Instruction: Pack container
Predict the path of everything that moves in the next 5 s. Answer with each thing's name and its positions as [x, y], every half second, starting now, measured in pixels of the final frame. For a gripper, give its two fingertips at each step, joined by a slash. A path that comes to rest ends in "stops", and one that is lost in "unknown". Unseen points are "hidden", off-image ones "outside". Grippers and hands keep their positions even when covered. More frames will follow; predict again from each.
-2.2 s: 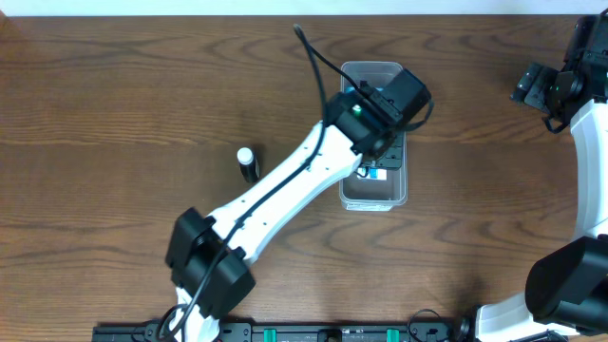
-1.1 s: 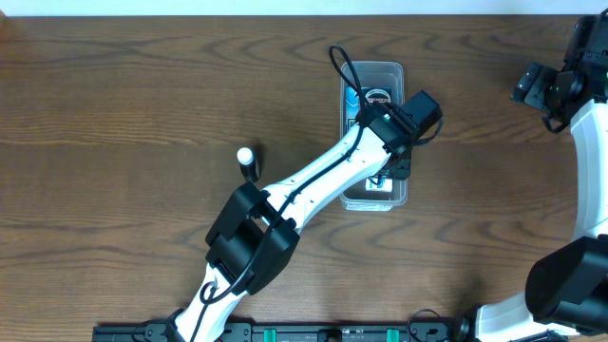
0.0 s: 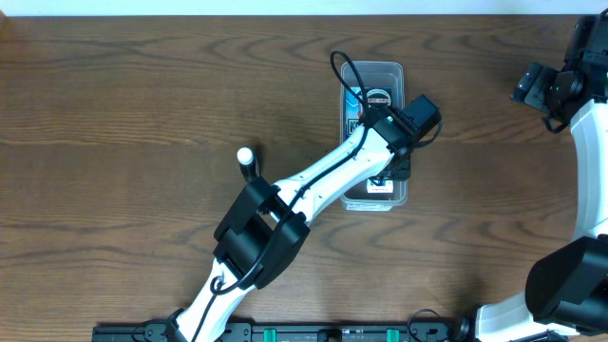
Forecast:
robot's left gripper: [375, 173]/[398, 175] [376, 172]/[399, 174] [374, 173]/[397, 176] [297, 115]/[324, 116] [222, 126]/[247, 123] [231, 143]/[255, 142] [223, 142]/[267, 140] [224, 145]/[269, 142] [228, 159]/[271, 156] stops

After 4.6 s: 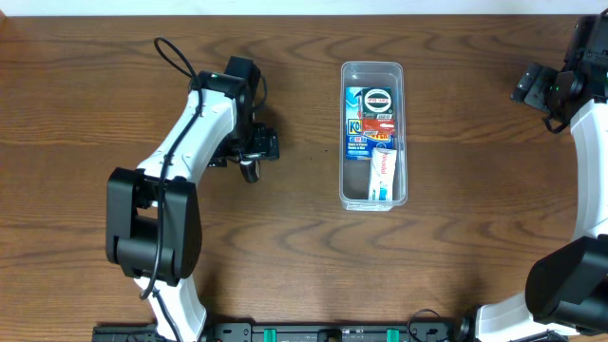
robot's left gripper: [231, 159]/[274, 157] [231, 160]/[274, 157] [231, 162]/[274, 159] [233, 165]/[275, 162] [239, 164]/[268, 162] [238, 169]/[263, 168] [239, 168]/[262, 168] [243, 169]/[257, 169] [248, 167]/[261, 166] [271, 132]/[286, 132] [358, 144]/[373, 147]

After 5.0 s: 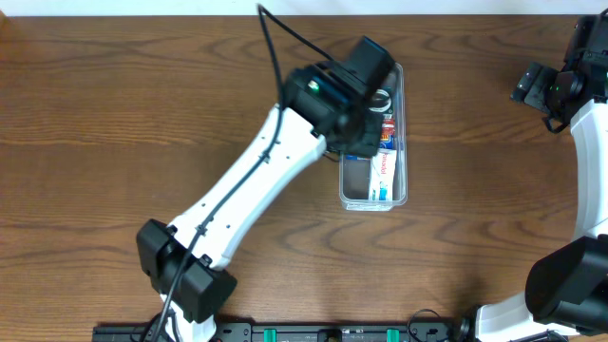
robot's left gripper: [358, 144]/[373, 147] [363, 155]/[379, 157] [359, 167]/[374, 169] [358, 172]/[372, 174] [358, 173]/[373, 175] [357, 172]/[376, 175] [358, 169]/[377, 172] [345, 136]/[370, 140] [274, 119]/[331, 129] [223, 194]/[286, 225] [164, 264]/[222, 294]

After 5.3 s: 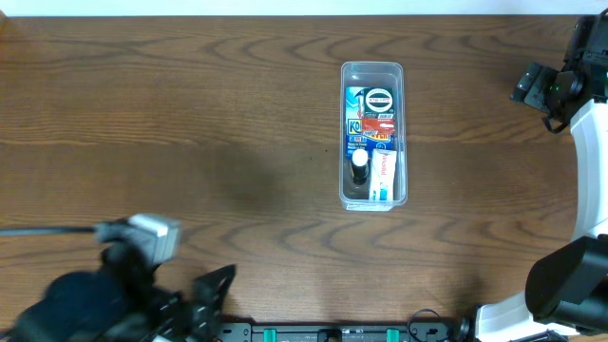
robot's left gripper: [180, 251]/[237, 281] [224, 191]/[275, 219] [189, 194]/[240, 207] [168, 194]/[222, 204] [166, 188]/[220, 195] [166, 191]/[218, 195] stops
robot's right gripper: [530, 89]/[579, 111] [530, 89]/[579, 112] [530, 89]/[579, 112] [530, 89]/[579, 112] [530, 89]/[579, 112] [530, 89]/[579, 112] [530, 89]/[579, 112] [530, 89]/[579, 112] [530, 89]/[579, 111] [508, 58]/[571, 78] [502, 145]/[564, 163]

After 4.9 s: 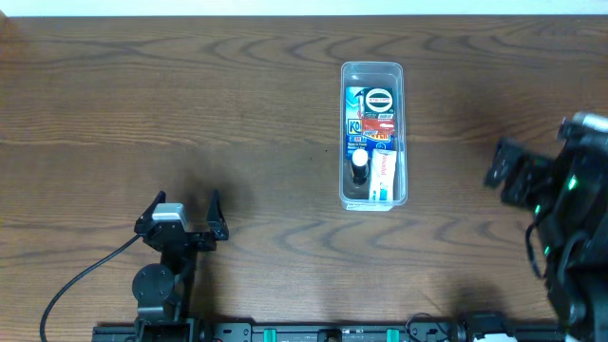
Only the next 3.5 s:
robot's right gripper: [504, 134]/[567, 152] [469, 167]/[524, 175] [447, 183]/[498, 182] [452, 187]/[501, 190] stops

